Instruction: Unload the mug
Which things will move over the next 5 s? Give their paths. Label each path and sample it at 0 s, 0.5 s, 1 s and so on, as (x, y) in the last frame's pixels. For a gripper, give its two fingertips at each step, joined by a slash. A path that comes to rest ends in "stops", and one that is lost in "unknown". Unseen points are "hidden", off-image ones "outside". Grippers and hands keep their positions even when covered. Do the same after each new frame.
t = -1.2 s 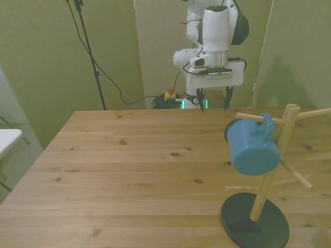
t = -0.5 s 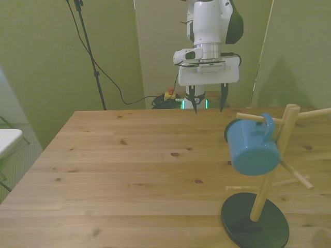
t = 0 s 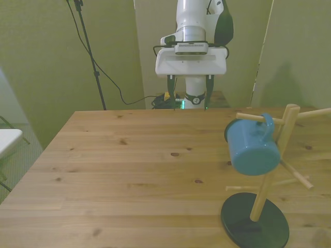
blue enamel mug: (252, 145) (252, 145) (252, 145) (252, 145) (252, 144) (252, 144) (251, 145) (250, 141) (242, 132) (224, 120) (215, 107)
gripper: (175, 109)/(204, 110) (187, 115)/(221, 118) (198, 124)/(236, 129) (209, 139)/(249, 146) (211, 147)/(254, 154) (211, 147)/(247, 153) (220, 148)/(234, 150) (225, 147)/(226, 148) (221, 133)/(221, 133) (202, 124)/(202, 124) (193, 108)/(193, 108)

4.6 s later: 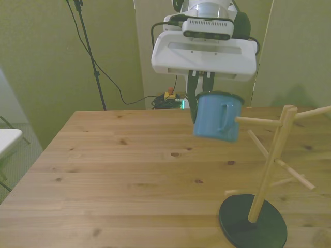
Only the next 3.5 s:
blue enamel mug: (218, 116) (214, 105) (209, 120) (204, 135) (202, 142) stops
gripper: (194, 117)/(194, 117) (200, 108)/(200, 108) (202, 119)/(202, 119) (193, 140)/(193, 140) (190, 143)/(190, 143) (189, 143)/(189, 143) (187, 142)/(191, 142) (183, 141)/(196, 140)

